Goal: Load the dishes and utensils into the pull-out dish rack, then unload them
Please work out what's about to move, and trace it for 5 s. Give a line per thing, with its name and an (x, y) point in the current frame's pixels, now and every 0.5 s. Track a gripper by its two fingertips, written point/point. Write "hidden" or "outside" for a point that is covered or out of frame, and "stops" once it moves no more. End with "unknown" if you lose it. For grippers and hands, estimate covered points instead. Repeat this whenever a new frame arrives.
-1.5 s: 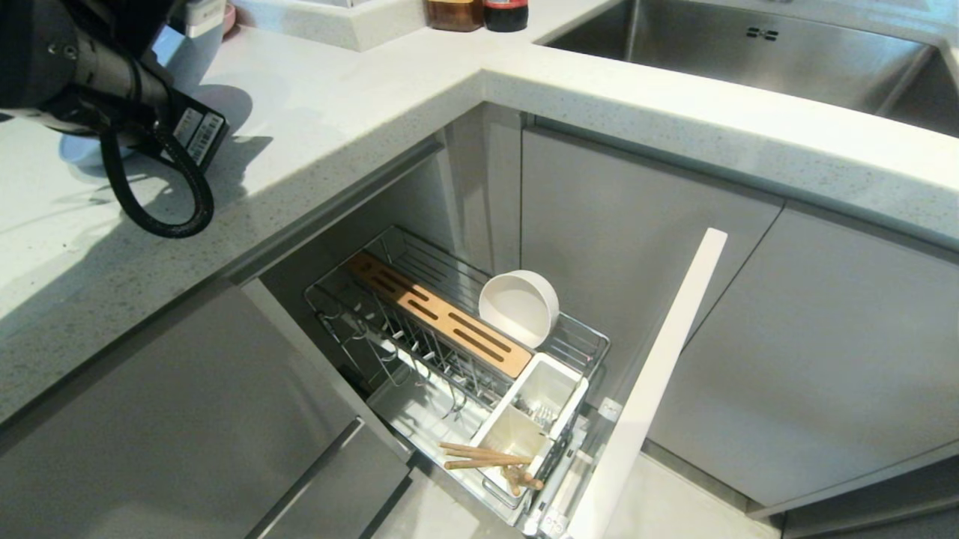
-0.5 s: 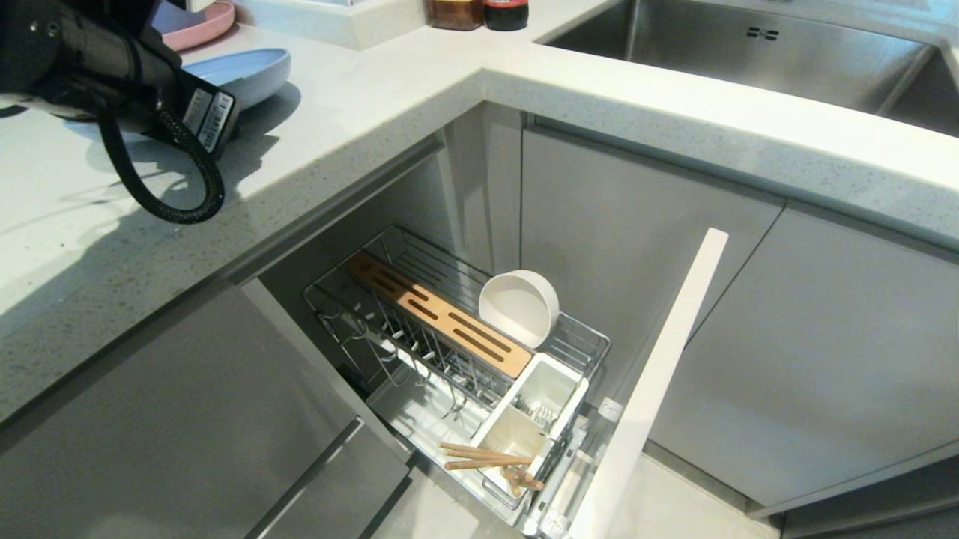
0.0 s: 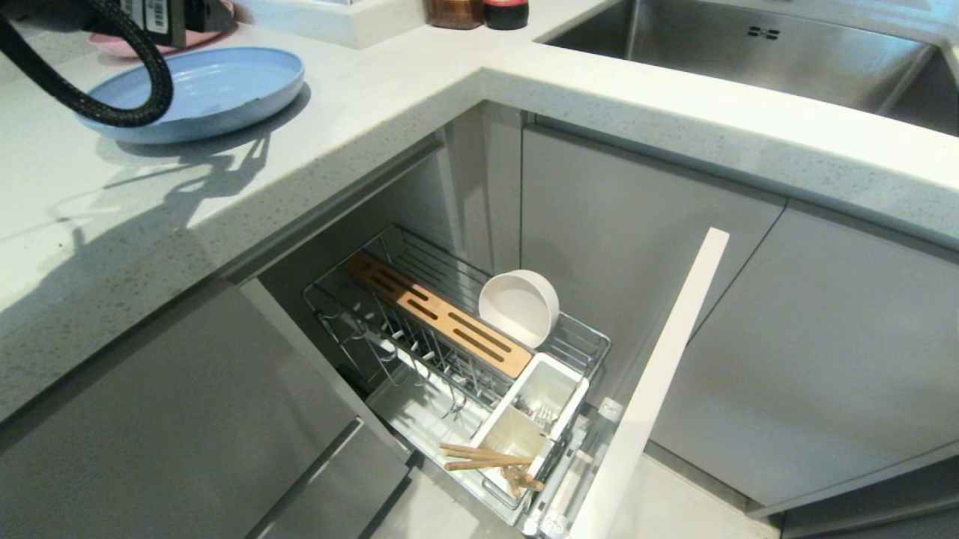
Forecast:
robot's left gripper: outside/(229, 19) outside outside (418, 112)/(420, 110) (496, 226)/(498, 225) (498, 272)/(534, 247) (503, 289)/(557, 249) (515, 293)/(573, 253) (520, 292)/(577, 252) (521, 298)/(579, 259) (528, 291)/(566, 266)

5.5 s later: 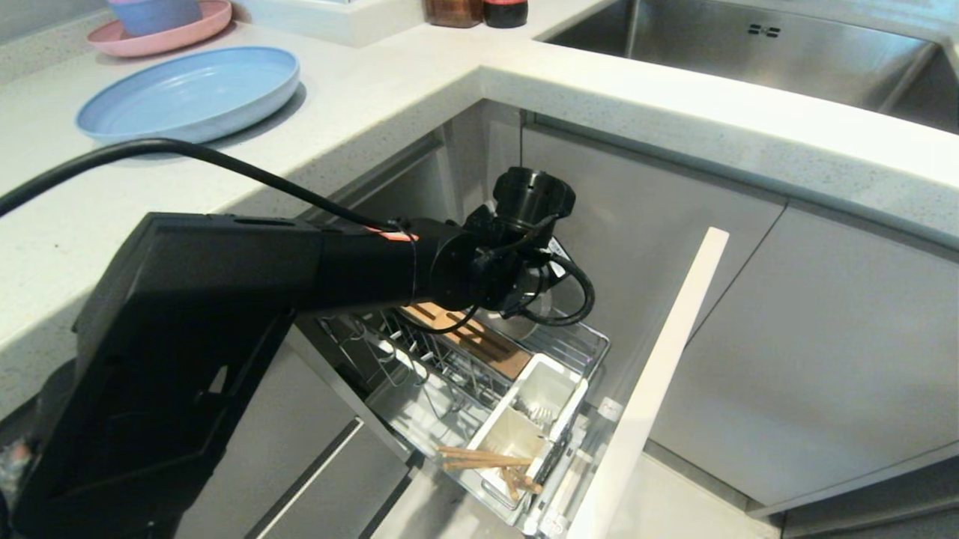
white bowl: (517, 307) (508, 292) (499, 277) (423, 228) (212, 110) (99, 48) hidden hidden hidden hidden hidden
robot's left gripper: (546, 278)/(548, 276) (548, 262)/(550, 260) (553, 225)/(556, 222) (532, 174)/(537, 170) outside outside outside outside outside outside outside

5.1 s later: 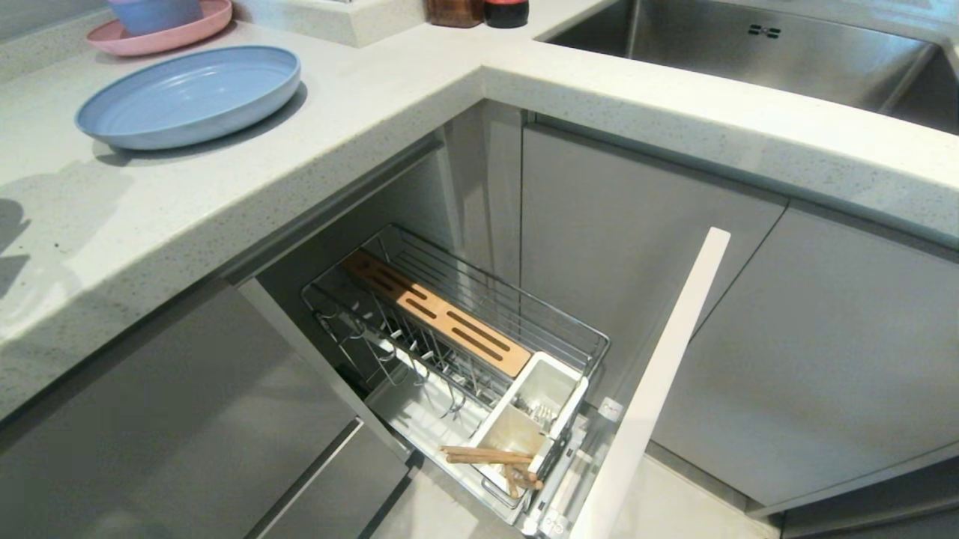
robot's left gripper: outside outside outside/(9, 150) outside outside outside (316, 156)/(317, 155) (420, 264)/(422, 263) (483, 324)/(485, 324) (521, 317)/(530, 318) (538, 325)/(599, 331)

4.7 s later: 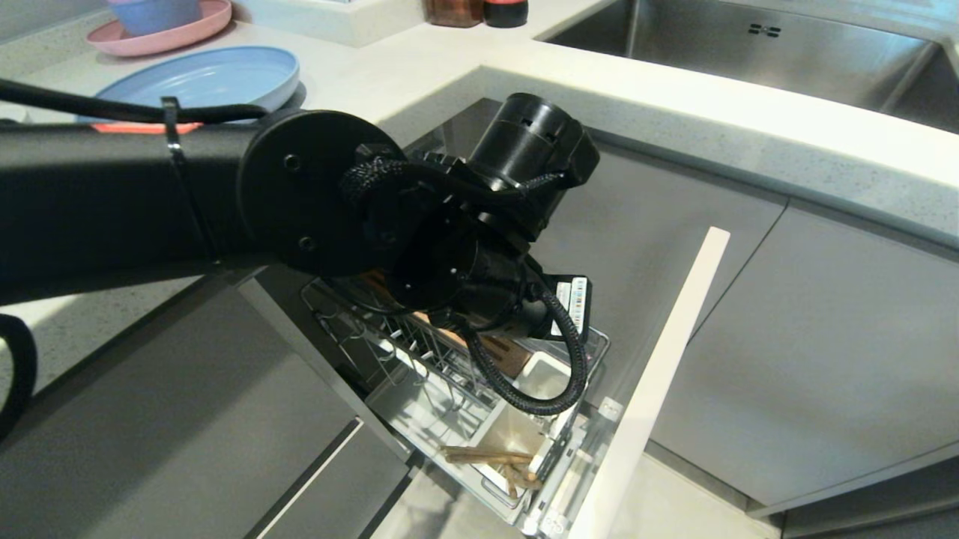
robot's left gripper: (538, 318)/(577, 323) (539, 337)/(610, 347) (544, 352)/(622, 365) (537, 348)/(616, 358) (518, 337)/(596, 348) (498, 329)/(576, 341) (492, 327)/(571, 340) (521, 342)/(603, 356) (530, 340)/(611, 349) (528, 347)/(608, 358) (538, 350)/(596, 358)

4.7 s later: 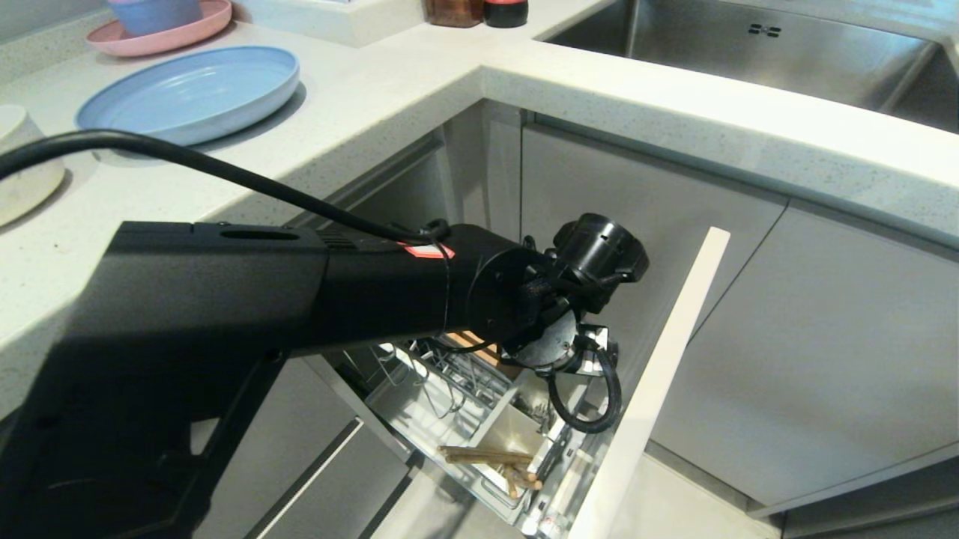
metal fork: (535, 407) (535, 405) (535, 403) (535, 399) (534, 386) (533, 370) (518, 303) (490, 184) (397, 114) (304, 44) (235, 7)
robot's left gripper: (528, 347)/(608, 359) (546, 351)/(587, 357) (567, 355)/(568, 355) (560, 347)/(561, 347) (554, 328)/(556, 328) (548, 312)/(550, 312) (531, 263)/(532, 263) (453, 97)/(455, 96) outside outside outside

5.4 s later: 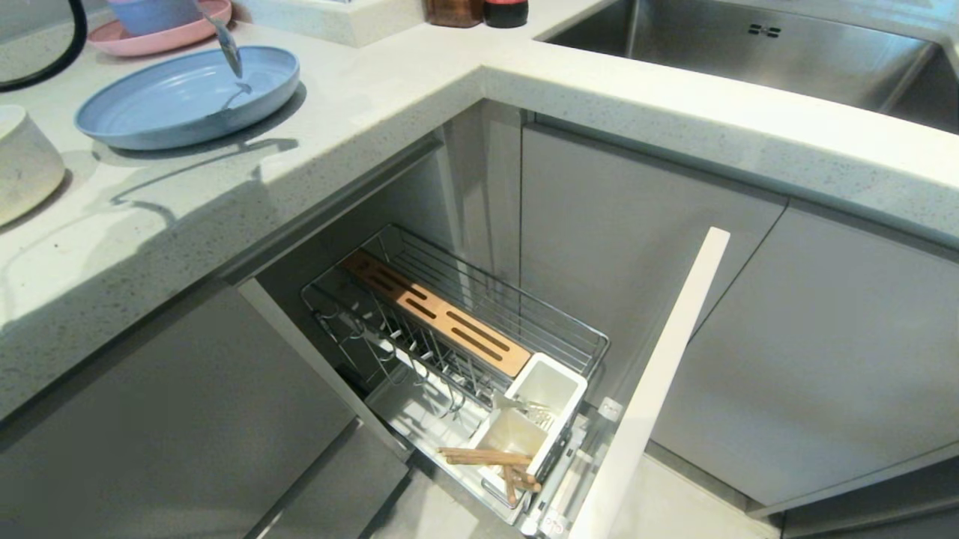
metal fork: (208, 19) (217, 28) (226, 36) (232, 45) (208, 65) (189, 81) (189, 81) hidden hidden hidden hidden
robot's left gripper: outside outside outside outside outside outside outside (152, 3)/(153, 2) (159, 15)/(160, 13) (161, 17)/(162, 16) (134, 42)/outside

